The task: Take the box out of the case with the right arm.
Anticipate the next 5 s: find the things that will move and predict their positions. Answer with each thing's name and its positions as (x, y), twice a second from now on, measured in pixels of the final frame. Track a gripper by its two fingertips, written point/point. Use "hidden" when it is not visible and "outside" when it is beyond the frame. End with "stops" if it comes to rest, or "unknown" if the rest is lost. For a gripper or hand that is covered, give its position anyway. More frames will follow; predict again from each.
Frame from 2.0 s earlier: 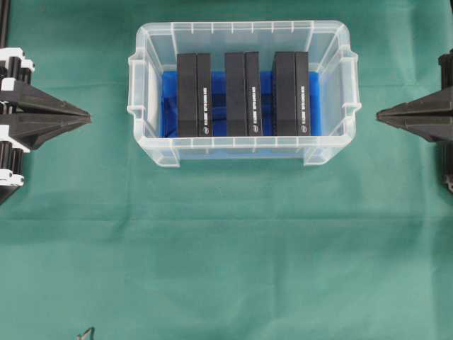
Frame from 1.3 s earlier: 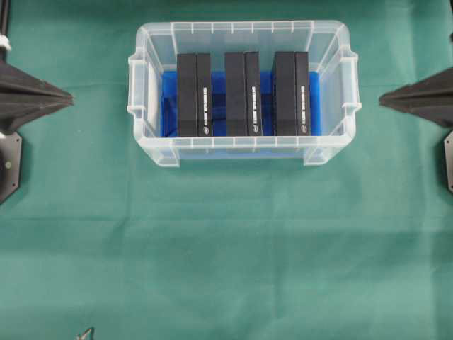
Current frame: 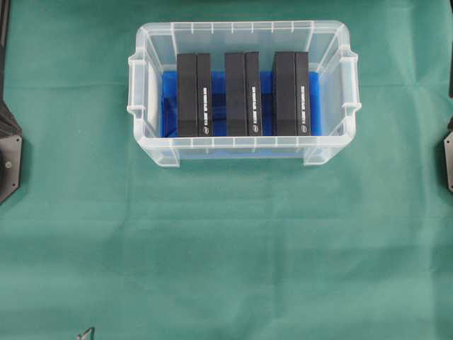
robot's right gripper: outside outside outside outside outside (450, 74)/outside (442, 74)/outside (420, 71)/outside (326, 68)/(382, 64) (248, 80)/(303, 76) (212, 79)/(266, 76)

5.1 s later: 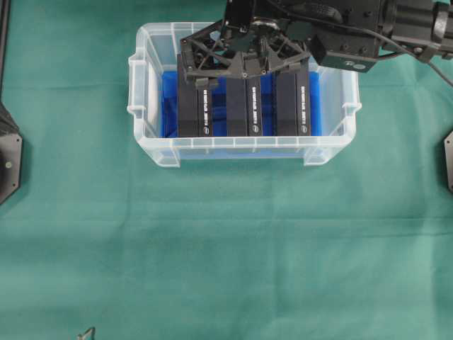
robot's right gripper: (211, 79)/(266, 75) (212, 77)/(266, 73) (213, 78)/(267, 73) (213, 78)/(267, 73) (213, 76)/(268, 72) (220, 82)/(273, 78) (222, 87)/(271, 83) (222, 99)/(269, 95) (223, 100)/(269, 97) (227, 101)/(260, 101) (226, 101)/(259, 102)

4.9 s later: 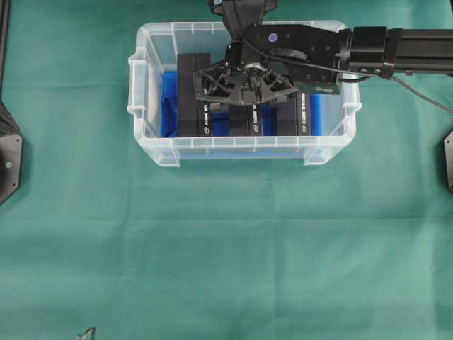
black camera box: (245, 98) (242, 89) (244, 72) (250, 59) (251, 57) (251, 57) (251, 57) (251, 57) (251, 57) (250, 64) (244, 116)
robot's right gripper: (226, 101)/(259, 102) (226, 94)/(261, 94) (226, 68)/(266, 68) (231, 48)/(273, 49) (231, 48)/(273, 49) (231, 48)/(273, 49) (230, 48)/(273, 49) (230, 48)/(273, 49) (230, 49)/(273, 50) (229, 57)/(272, 58) (223, 108)/(266, 109)

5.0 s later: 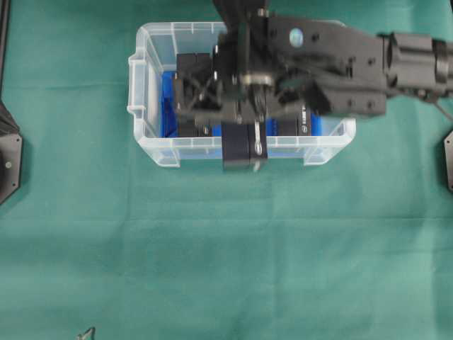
black camera box: (243, 115) (251, 170) (258, 196) (260, 211) (256, 219) (253, 223) stops
robot's right gripper: (223, 108)/(266, 109) (231, 168)/(276, 169) (237, 204)/(282, 205) (240, 203)/(285, 204) (238, 210)/(277, 211) (237, 219)/(272, 220) (237, 219)/(272, 220) (230, 219)/(279, 221) (229, 215)/(280, 218) (230, 201)/(288, 205) (235, 202)/(293, 203)

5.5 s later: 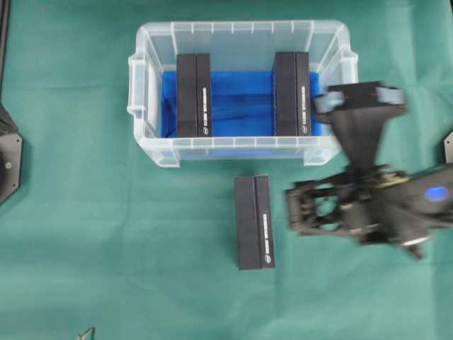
robot's right gripper: (312, 198)/(371, 199) (386, 186)/(444, 185) (394, 134)/(451, 131) (392, 79)/(448, 75) (392, 79)/(448, 76) (389, 80)/(445, 77) (291, 79)/(345, 76) (198, 77)/(251, 73) (165, 79)/(219, 75) (157, 81)/(212, 77) (157, 82)/(212, 78)

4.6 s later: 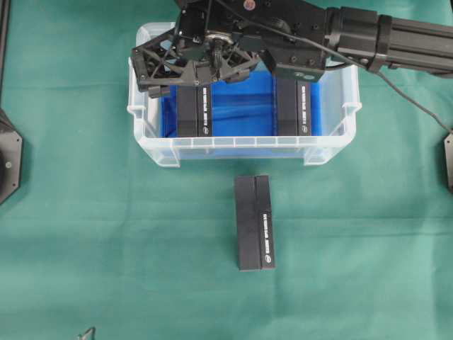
robot's right gripper: (157, 81)/(212, 77) (157, 82)/(212, 78) (157, 82)/(211, 79) (157, 81)/(211, 77) (157, 82)/(211, 78) (164, 86)/(216, 81) (170, 91)/(219, 88) (172, 97)/(219, 94) (174, 100)/(218, 100) (178, 100)/(213, 101) (179, 88)/(216, 89)

